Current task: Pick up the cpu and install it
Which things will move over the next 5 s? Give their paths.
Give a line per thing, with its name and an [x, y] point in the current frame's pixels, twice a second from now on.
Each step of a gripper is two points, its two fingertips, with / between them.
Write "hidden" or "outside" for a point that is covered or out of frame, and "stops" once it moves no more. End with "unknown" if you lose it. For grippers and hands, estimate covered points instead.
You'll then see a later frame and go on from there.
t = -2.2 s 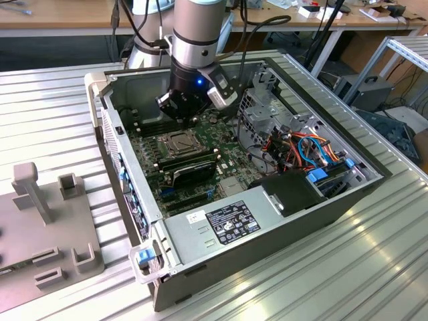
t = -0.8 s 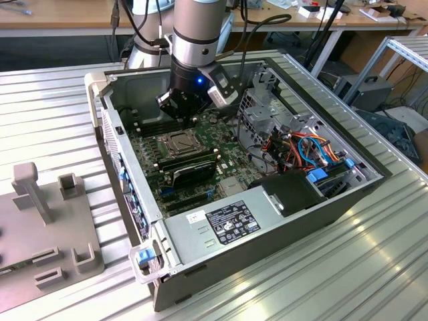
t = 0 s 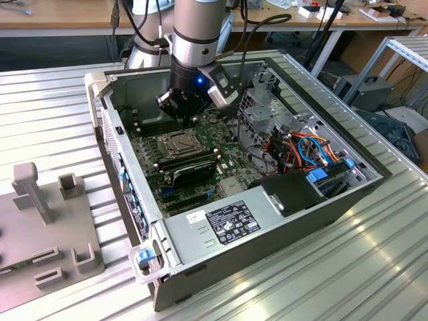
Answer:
gripper: [184, 126]/[184, 126] [185, 128]/[185, 128] [189, 134]/[189, 134] [191, 138]/[191, 138] [190, 139]/[189, 140] [188, 141]/[188, 141] [185, 143]/[185, 143] [184, 144]/[184, 144] stops

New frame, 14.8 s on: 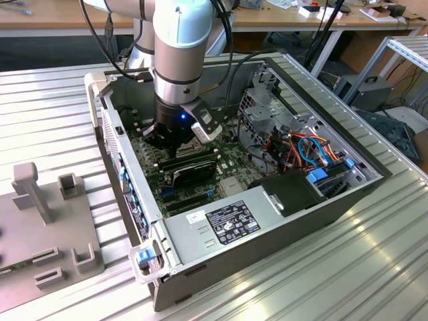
gripper: [172, 154]/[172, 154] [170, 155]/[170, 155] [170, 156]/[170, 156] [170, 156]/[170, 156] [171, 157]/[170, 157] [171, 156]/[171, 157] [171, 153]/[171, 153] [172, 151]/[172, 151] [175, 150]/[175, 150] [184, 147]/[184, 147] [183, 144]/[183, 144]

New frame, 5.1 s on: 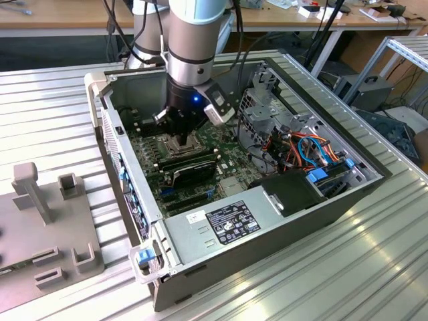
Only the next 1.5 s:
gripper: [182, 143]/[182, 143] [184, 138]/[184, 138] [186, 135]/[185, 135] [186, 133]/[186, 133]

